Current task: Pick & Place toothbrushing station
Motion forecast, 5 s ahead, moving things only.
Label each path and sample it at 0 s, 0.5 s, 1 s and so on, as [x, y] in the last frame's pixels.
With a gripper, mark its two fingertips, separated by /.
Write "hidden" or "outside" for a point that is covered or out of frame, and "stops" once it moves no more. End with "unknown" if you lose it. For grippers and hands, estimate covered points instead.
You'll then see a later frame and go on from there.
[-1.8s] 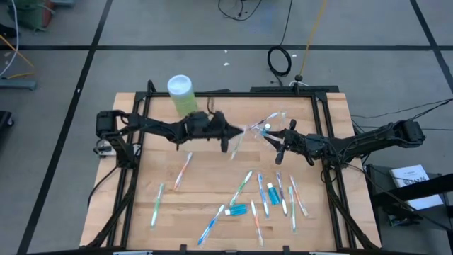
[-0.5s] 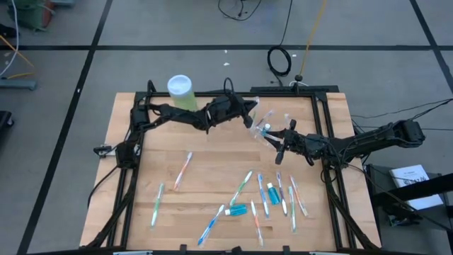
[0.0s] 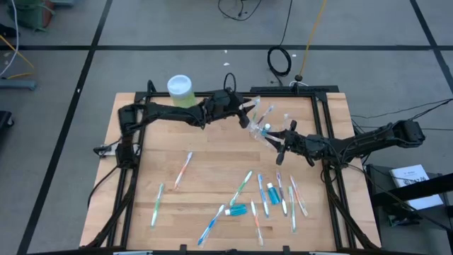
orange and white toothbrush: [298, 196] [298, 196] [298, 196] [298, 196] [298, 197] [298, 197] [298, 194] [297, 174] [284, 153] [270, 132] [273, 122]
robot's left gripper: [251, 100]/[254, 106] [216, 103]/[219, 110] [199, 109]/[203, 115] [197, 112]/[200, 118] [199, 109]/[201, 116] [199, 109]/[202, 116] [199, 109]/[202, 116] [199, 109]/[202, 116] [201, 106]/[204, 113] stops
robot's right gripper: [265, 137]/[267, 133] [265, 137]/[266, 134] [247, 146]/[248, 142] [254, 168]/[256, 164] [297, 204]/[301, 202] [300, 204]/[304, 202] [304, 202]/[304, 202] [305, 175]/[305, 175] [278, 156]/[278, 156] [271, 128]/[271, 128] [278, 116]/[278, 116]

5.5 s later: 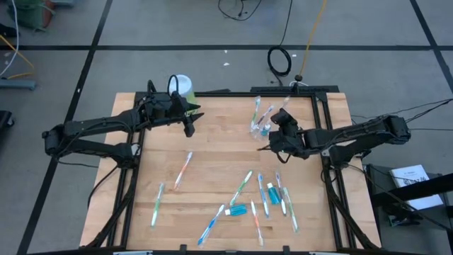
orange and white toothbrush: [279, 114] [278, 113] [281, 117] [284, 123] [278, 128] stops
robot's left gripper: [201, 107]/[204, 114] [201, 107]/[204, 114] [201, 107]/[204, 113] [201, 107]/[204, 113] [201, 107]/[204, 113] [201, 107]/[204, 113] [200, 109]/[203, 115] [196, 125]/[198, 131] [189, 140]/[192, 145] [182, 149]/[186, 154] [181, 153]/[186, 158]
robot's right gripper: [282, 108]/[281, 108] [279, 104]/[279, 104] [288, 108]/[288, 108] [285, 116]/[285, 116] [280, 123]/[280, 123] [277, 125]/[277, 124] [282, 121]/[283, 117] [266, 140]/[268, 137] [255, 159]/[256, 154] [249, 160]/[250, 151] [246, 160]/[247, 152]

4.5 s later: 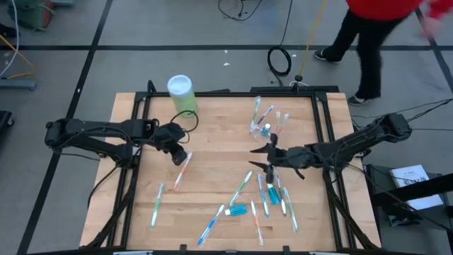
orange and white toothbrush: [183, 171] [182, 171] [182, 170] [202, 153] [227, 132] [245, 120] [255, 116] [255, 118] stops
robot's left gripper: [182, 149]/[186, 154] [181, 153]/[186, 158] [185, 158]/[190, 162] [194, 155]/[195, 155] [236, 126]/[236, 127] [246, 114]/[246, 114] [258, 112]/[258, 113] [256, 117]/[257, 118] [252, 111]/[254, 117] [226, 108]/[229, 117] [211, 101]/[214, 110]
robot's right gripper: [249, 160]/[250, 151] [246, 160]/[247, 152] [246, 160]/[247, 152] [246, 160]/[247, 152] [248, 161]/[249, 153] [261, 167]/[263, 159] [263, 169]/[265, 162] [264, 170]/[265, 163] [262, 170]/[264, 163] [255, 166]/[256, 159] [250, 165]/[251, 158]

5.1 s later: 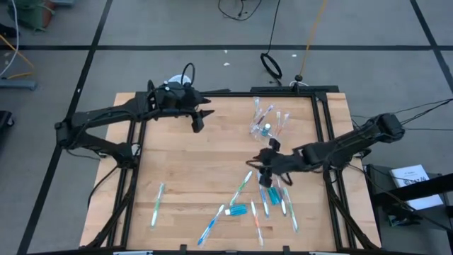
green and white toothbrush: [291, 210] [292, 204] [293, 199] [294, 193] [291, 158] [282, 133] stops
robot's left gripper: [210, 102]/[214, 111] [211, 103]/[214, 113] [211, 103]/[214, 113] [211, 103]/[214, 112] [211, 103]/[214, 112] [212, 106]/[215, 115] [213, 109]/[216, 118] [213, 109]/[215, 118] [212, 109]/[215, 119] [207, 115]/[210, 123] [197, 129]/[199, 138]
robot's right gripper: [251, 166]/[253, 160] [280, 194]/[285, 191] [286, 195]/[290, 192] [289, 184]/[289, 183] [286, 145]/[286, 145] [285, 121]/[285, 121] [281, 124]/[282, 124] [280, 131]/[280, 131] [277, 135]/[278, 133] [288, 120]/[292, 118] [286, 114]/[290, 111]

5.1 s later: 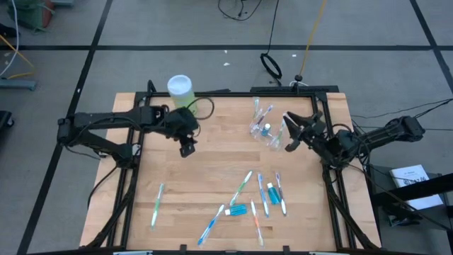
blue and white toothbrush: [211, 225] [211, 225] [211, 225] [211, 225] [211, 225] [209, 227] [204, 214] [196, 191] [190, 172] [191, 171] [192, 168]
robot's left gripper: [194, 134]/[196, 142] [186, 157]/[188, 165] [201, 163]/[204, 171] [210, 174]/[212, 181] [218, 196]/[219, 204] [215, 210]/[217, 218] [204, 193]/[207, 201] [196, 154]/[199, 162] [190, 151]/[194, 158] [183, 157]/[189, 162] [189, 155]/[195, 160]
robot's right gripper: [285, 115]/[288, 112] [285, 103]/[288, 100] [286, 102]/[289, 99] [277, 108]/[280, 106] [260, 126]/[262, 122] [260, 133]/[261, 129] [261, 132]/[262, 128] [265, 127]/[267, 123] [268, 124]/[270, 120] stops

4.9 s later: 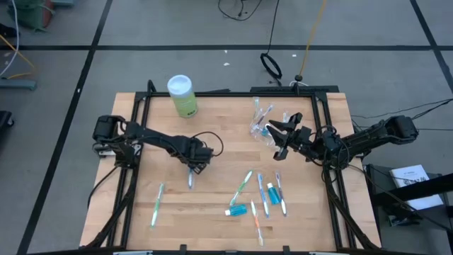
blue and white toothbrush: [191, 169] [196, 165] [210, 157] [242, 134] [252, 122] [257, 118] [258, 120] stops
robot's left gripper: [186, 155]/[192, 160] [194, 155]/[197, 158] [215, 152]/[215, 153] [245, 124]/[245, 124] [252, 116]/[252, 116] [259, 111]/[259, 111] [259, 119]/[259, 120] [258, 120]/[259, 122] [240, 117]/[242, 126] [215, 118]/[216, 126] [211, 123]/[212, 131]
robot's right gripper: [268, 125]/[270, 120] [268, 125]/[270, 120] [269, 117]/[272, 114] [262, 139]/[264, 136] [269, 162]/[271, 159] [269, 164]/[271, 161] [269, 165]/[271, 162] [269, 165]/[271, 162] [269, 164]/[271, 162] [268, 155]/[270, 153] [257, 155]/[258, 152]

